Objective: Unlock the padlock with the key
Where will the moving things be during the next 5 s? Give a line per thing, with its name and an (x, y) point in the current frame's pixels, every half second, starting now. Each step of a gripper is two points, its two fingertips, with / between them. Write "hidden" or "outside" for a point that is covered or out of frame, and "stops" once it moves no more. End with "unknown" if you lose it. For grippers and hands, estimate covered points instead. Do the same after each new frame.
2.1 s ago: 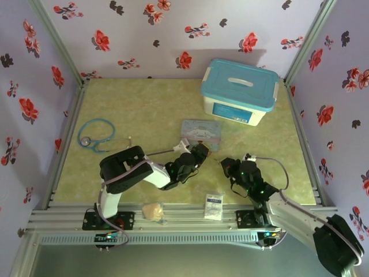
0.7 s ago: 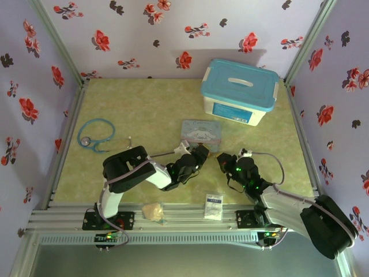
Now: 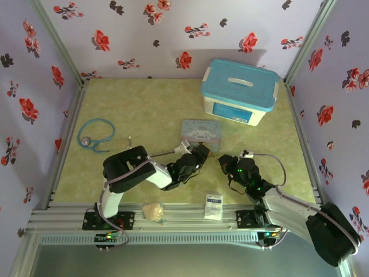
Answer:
light blue cartoon tin box: (201, 136) (201, 135) (201, 135) (201, 134) (197, 133) (191, 131) (186, 129) (187, 132) (191, 137) stops
brass padlock: (206, 150) (206, 150) (205, 149) (205, 149) (202, 148) (198, 148) (194, 146) (194, 148) (194, 155) stops
small metal key: (217, 159) (216, 157) (215, 156) (213, 154) (210, 153) (205, 152) (201, 149) (202, 151) (202, 162) stops
robot's left gripper: (208, 148)/(209, 147) (208, 148)/(209, 147) (209, 147)/(209, 146) (208, 147)/(208, 145) (205, 148)/(206, 147) (200, 147)/(201, 146) (196, 144)/(196, 143) (197, 146)/(198, 145) (198, 154)/(198, 153) stops
robot's right gripper: (219, 157)/(219, 157) (218, 156)/(218, 156) (218, 154)/(218, 155) (214, 151)/(214, 151) (211, 153)/(211, 153) (206, 151)/(206, 151) (201, 148)/(201, 148) (203, 148)/(207, 153) (208, 150)/(214, 150) (202, 166)/(208, 161) (198, 171)/(204, 164)

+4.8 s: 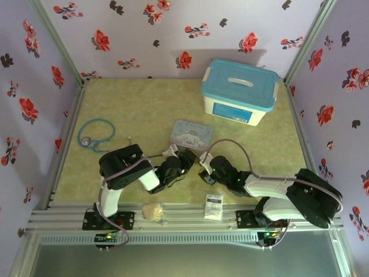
light blue cartoon tin box: (191, 137) (191, 137) (191, 137) (190, 138) (187, 137) (186, 136) (186, 136) (186, 136) (184, 136) stops
brass padlock: (193, 156) (192, 156) (192, 156) (191, 157) (186, 159) (185, 159) (184, 159) (184, 159) (182, 160) stops
small metal key: (200, 163) (199, 163) (198, 164) (196, 166) (190, 167) (190, 168) (189, 168) (188, 168) (183, 170) stops
robot's left gripper: (196, 155)/(196, 154) (196, 155)/(197, 154) (196, 156)/(196, 154) (195, 158)/(196, 156) (189, 158)/(191, 157) (188, 159)/(190, 158) (185, 160)/(188, 159) (184, 160)/(188, 159) (178, 159)/(181, 159) (173, 159)/(176, 160) (171, 162)/(175, 163)
robot's right gripper: (201, 170)/(207, 164) (198, 166)/(201, 163) (198, 164)/(198, 164) (193, 167)/(194, 167) (192, 160)/(197, 158) (192, 155)/(197, 153) stops

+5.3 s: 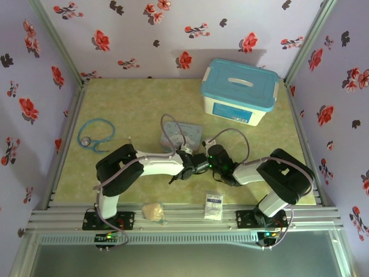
brass padlock: (182, 162) (181, 162) (179, 162) (177, 162) (178, 162) (179, 162) (180, 161) (182, 160) (184, 158) (186, 156) (187, 154)
small metal key: (182, 171) (181, 172) (178, 171) (176, 171) (176, 171) (177, 171) (178, 171) (180, 170) (183, 168) (184, 166) (185, 164)
robot's left gripper: (170, 163)/(175, 166) (173, 166)/(176, 168) (174, 163)/(183, 166) (155, 159)/(168, 158) (152, 161)/(165, 159) (151, 161)/(163, 159) (150, 156)/(162, 154) (153, 134)/(166, 133) (156, 134)/(166, 133) stops
robot's right gripper: (195, 156)/(199, 155) (195, 155)/(199, 155) (194, 156)/(199, 155) (182, 159)/(190, 159) (173, 163)/(182, 163) (178, 166)/(185, 166) (180, 167)/(186, 167) (188, 167)/(191, 167) (188, 165)/(189, 166) (183, 161)/(185, 161) (186, 158)/(187, 159)

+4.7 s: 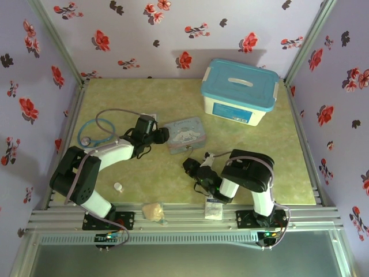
light blue cartoon tin box: (185, 135) (186, 135) (188, 134) (189, 133) (189, 132) (190, 131) (191, 131) (190, 131) (186, 128) (182, 126) (181, 126)
brass padlock: (187, 156) (188, 153) (191, 150) (195, 145) (196, 142) (198, 140) (200, 139) (204, 134) (202, 131) (204, 137) (206, 148)
small metal key: (184, 166) (185, 163) (188, 159) (190, 153) (192, 150) (193, 148) (195, 146) (198, 142) (199, 139) (202, 146) (205, 155)
robot's left gripper: (157, 133)/(166, 132) (160, 131)/(171, 129) (165, 130)/(170, 129) (165, 129)/(170, 128) (165, 128)/(169, 128) (163, 123)/(174, 122) (164, 132)/(175, 133) (162, 130)/(171, 131) (158, 123)/(167, 123) (155, 119)/(164, 119) (152, 121)/(162, 121)
robot's right gripper: (185, 159)/(186, 160) (185, 157)/(186, 158) (190, 152)/(191, 153) (192, 146)/(193, 147) (198, 145)/(199, 146) (198, 144)/(199, 145) (199, 143)/(199, 144) (202, 137)/(203, 138) (200, 131)/(201, 132) (202, 142)/(202, 143) (205, 153)/(207, 154)

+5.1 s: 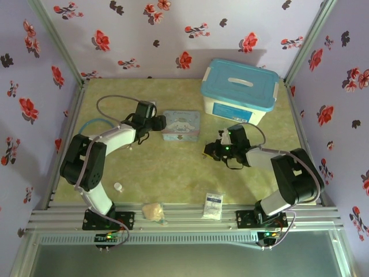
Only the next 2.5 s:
brass padlock: (207, 150) (205, 152) (213, 155) stops
small metal key: (205, 157) (208, 160) (214, 162) stops
robot's left gripper: (152, 121)/(163, 120) (152, 123)/(163, 122) (152, 123)/(163, 122) (147, 118)/(160, 116) (104, 131)/(124, 126) (95, 135)/(116, 132)
robot's right gripper: (203, 152)/(204, 153) (202, 153)/(203, 154) (212, 156)/(213, 157) (218, 155)/(224, 158) (246, 135)/(267, 139) (257, 130)/(276, 138)

